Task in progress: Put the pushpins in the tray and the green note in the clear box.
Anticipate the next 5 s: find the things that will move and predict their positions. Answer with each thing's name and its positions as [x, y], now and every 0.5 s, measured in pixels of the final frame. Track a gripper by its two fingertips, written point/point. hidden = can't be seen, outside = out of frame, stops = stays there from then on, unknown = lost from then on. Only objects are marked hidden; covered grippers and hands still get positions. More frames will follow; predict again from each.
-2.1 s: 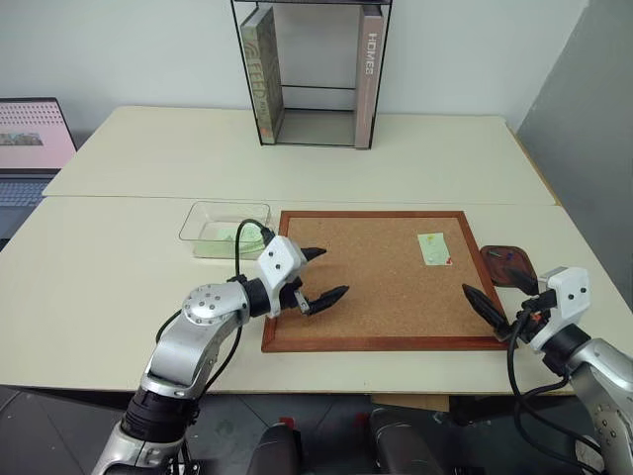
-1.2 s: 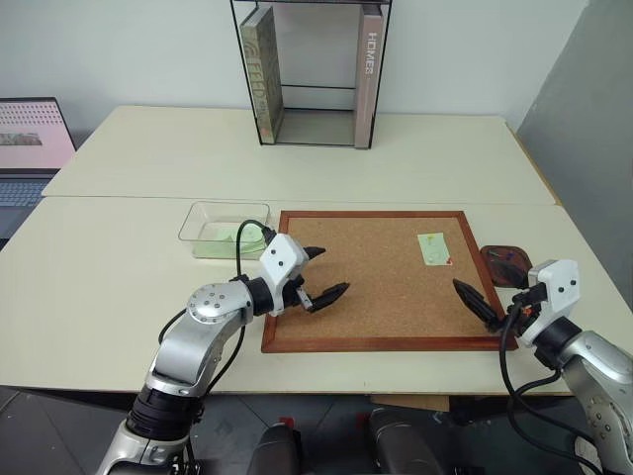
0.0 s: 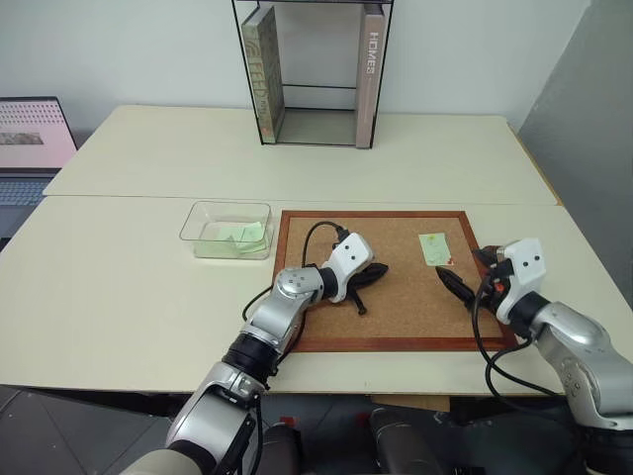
yellow pushpin: [431, 238] [429, 238] [427, 238] [424, 238] hidden hidden hidden hidden [508, 271] hidden [510, 271]
left gripper: [387, 266]/[389, 268] [386, 272]/[388, 274] [384, 276]/[385, 278] stops
right gripper: [435, 266]/[472, 250] [430, 249]/[457, 240] [424, 242]/[441, 235] [420, 237]/[429, 233] [423, 234]/[427, 232] [438, 221]/[442, 219] [463, 237]/[468, 234] [488, 254]/[495, 248] [487, 254]/[499, 250] [439, 256]/[458, 252] [439, 253]/[455, 250]

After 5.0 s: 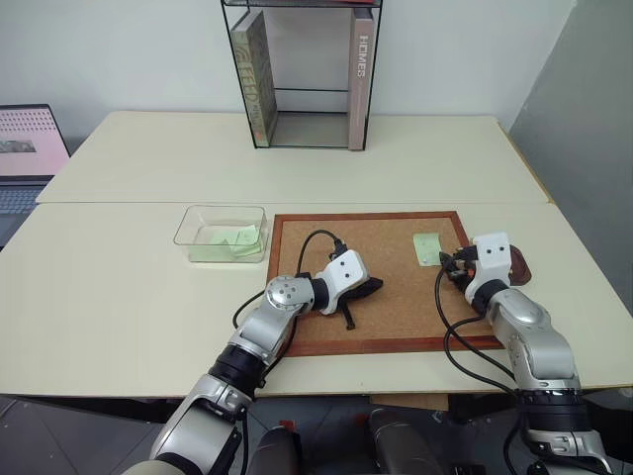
right gripper: [439, 253]/[455, 250] [441, 253]/[448, 251] [440, 256]/[447, 254] [437, 259]/[446, 257] [439, 255]/[443, 253] [444, 242]/[448, 240] [488, 252]/[492, 250] [501, 267]/[505, 265] [499, 264]/[503, 262] [500, 259]/[506, 256] [502, 253]/[509, 250]

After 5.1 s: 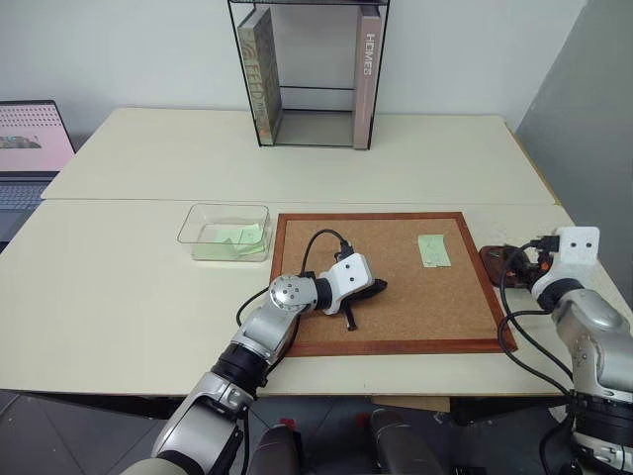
green paper note: [434, 250] [433, 250] [434, 250] [434, 250] [434, 241] [432, 234] [428, 234] [427, 232] [427, 237] stops
left gripper: [387, 282]/[388, 285] [387, 282]/[388, 285] [387, 282]/[388, 285] [387, 282]/[389, 285] [387, 279]/[389, 282] [389, 261]/[393, 272] [391, 227]/[403, 256] [408, 217]/[421, 251] [420, 223]/[431, 253] [417, 233]/[426, 247] [419, 244]/[422, 247]
right gripper: [502, 252]/[509, 248] [449, 263]/[469, 255] [426, 261]/[448, 253] [423, 258]/[432, 255] [428, 241]/[432, 239] [429, 230]/[432, 227] [425, 229]/[428, 226] [421, 224]/[424, 220] [417, 222]/[419, 218] stops

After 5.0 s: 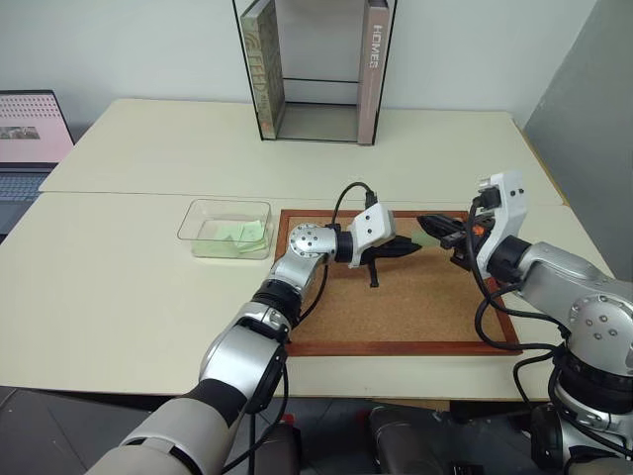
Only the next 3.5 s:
green paper note: [426, 237] [411, 235] [413, 233] [414, 231] [371, 218] [264, 191] [240, 206] [246, 232]
left gripper: [419, 244]/[422, 247] [402, 240]/[405, 242] [404, 239]/[407, 241] [405, 236]/[408, 238] [363, 224]/[366, 227] [258, 199]/[261, 202] [222, 202]/[234, 210] [209, 205]/[234, 221]
right gripper: [416, 220]/[419, 217] [480, 245]/[488, 236] [498, 253]/[513, 252] [508, 251]/[510, 244] [477, 249]/[475, 232] [383, 247]/[392, 221] [357, 259]/[366, 230] [354, 262]/[362, 233]

